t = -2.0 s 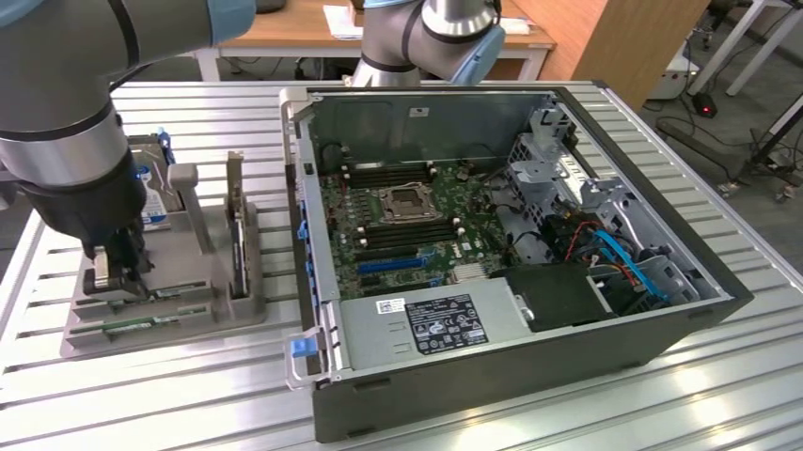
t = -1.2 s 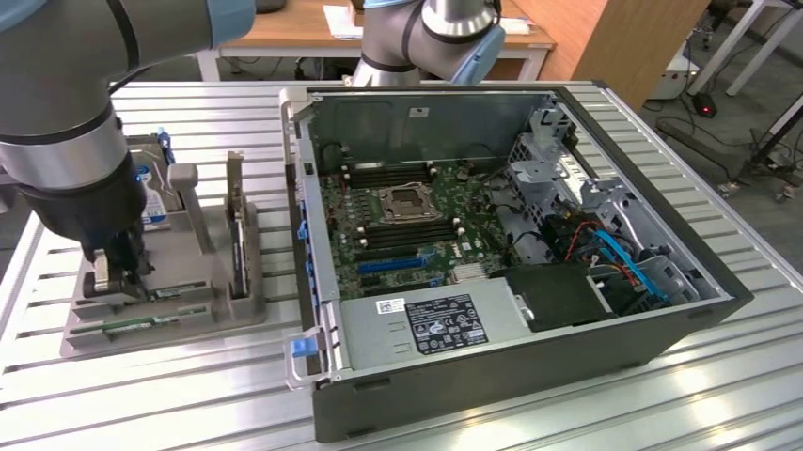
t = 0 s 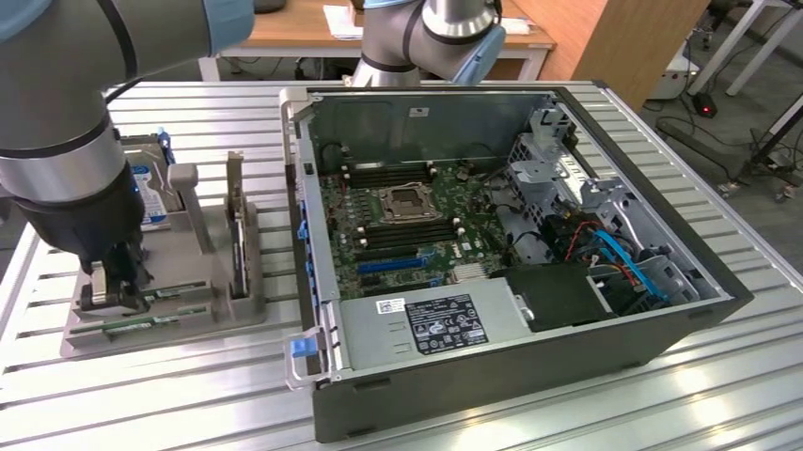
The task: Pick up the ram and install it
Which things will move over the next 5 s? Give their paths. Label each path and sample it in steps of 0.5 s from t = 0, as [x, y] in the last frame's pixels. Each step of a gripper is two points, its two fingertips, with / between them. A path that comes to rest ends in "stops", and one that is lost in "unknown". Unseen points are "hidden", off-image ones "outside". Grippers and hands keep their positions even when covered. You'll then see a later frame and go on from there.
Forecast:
gripper: [139, 285]/[138, 311] [141, 289]/[140, 314] [144, 293]/[142, 318] [145, 295]/[144, 320] [146, 297]/[145, 322] [148, 300]/[146, 324] [148, 300]/[147, 324] [151, 300]/[150, 324] [157, 299]/[156, 323] stops

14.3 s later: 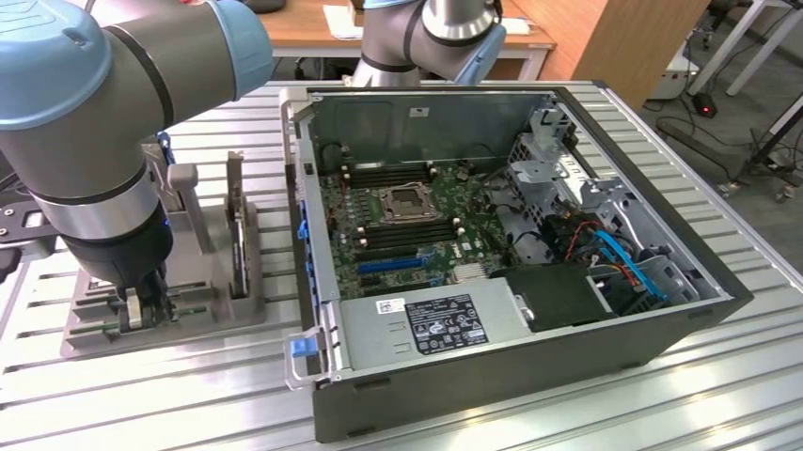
green RAM stick: [139, 324] [139, 324] [139, 324] [139, 324] [139, 324] [139, 324] [138, 323] [137, 320] [136, 317] [133, 313] [130, 310]
gripper: [162, 316]/[162, 316] [162, 316]/[162, 316] [162, 316]/[162, 316] [162, 316]/[162, 316] [162, 316]/[162, 316] [162, 316]/[162, 316] [161, 314]/[161, 315] [159, 311]/[159, 312] [158, 308]/[158, 309] [156, 305]/[156, 306] [153, 300]/[153, 300]

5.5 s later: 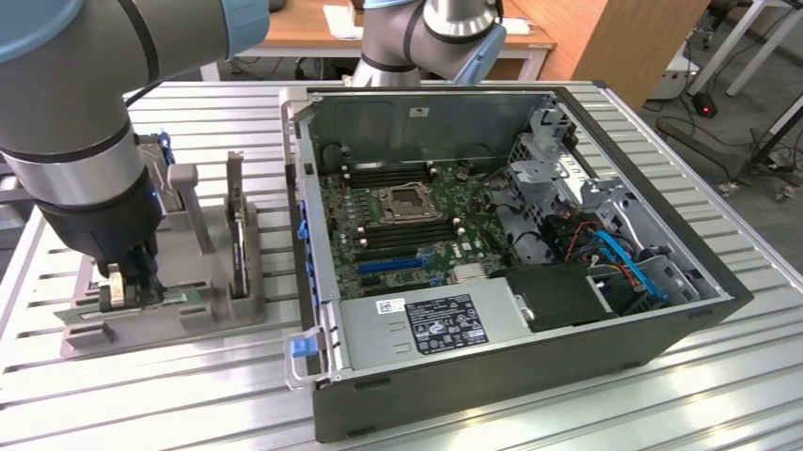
green RAM stick: [128, 307] [128, 306] [127, 305] [127, 304] [126, 304] [126, 304] [126, 303] [125, 302] [121, 297] [117, 292] [111, 285]
gripper: [152, 299]/[152, 299] [152, 298]/[152, 299] [151, 296]/[151, 297] [150, 295]/[150, 296] [150, 295]/[150, 295] [150, 295]/[150, 295] [150, 295]/[150, 295] [149, 294]/[149, 294] [146, 288]/[146, 289] [143, 283]/[143, 283] [139, 276]/[139, 277]

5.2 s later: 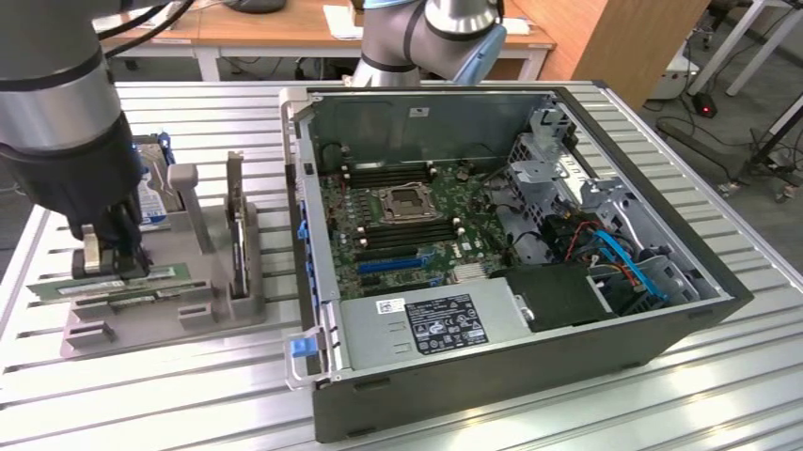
green RAM stick: [109, 282] [104, 274] [99, 266] [94, 259] [89, 252] [83, 244] [78, 237] [74, 230] [69, 223] [65, 216] [61, 209]
gripper: [137, 273]/[137, 274] [133, 266]/[133, 267] [128, 258]/[128, 259] [124, 251]/[124, 251] [119, 243]/[119, 244] [115, 235]/[115, 236] [110, 228]/[110, 228] [106, 221]/[106, 221] [103, 214]/[102, 215] [99, 208]/[99, 209] [97, 205]/[97, 205]

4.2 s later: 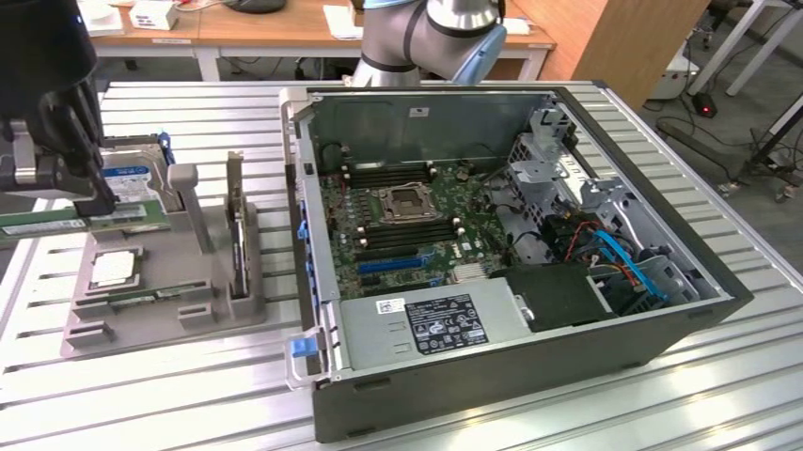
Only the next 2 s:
green RAM stick: [68, 220] [63, 214] [59, 207] [54, 200] [51, 195]
gripper: [101, 212]/[101, 212] [98, 207]/[98, 207] [96, 203]/[96, 203] [90, 194]/[90, 194] [85, 184]/[84, 184]

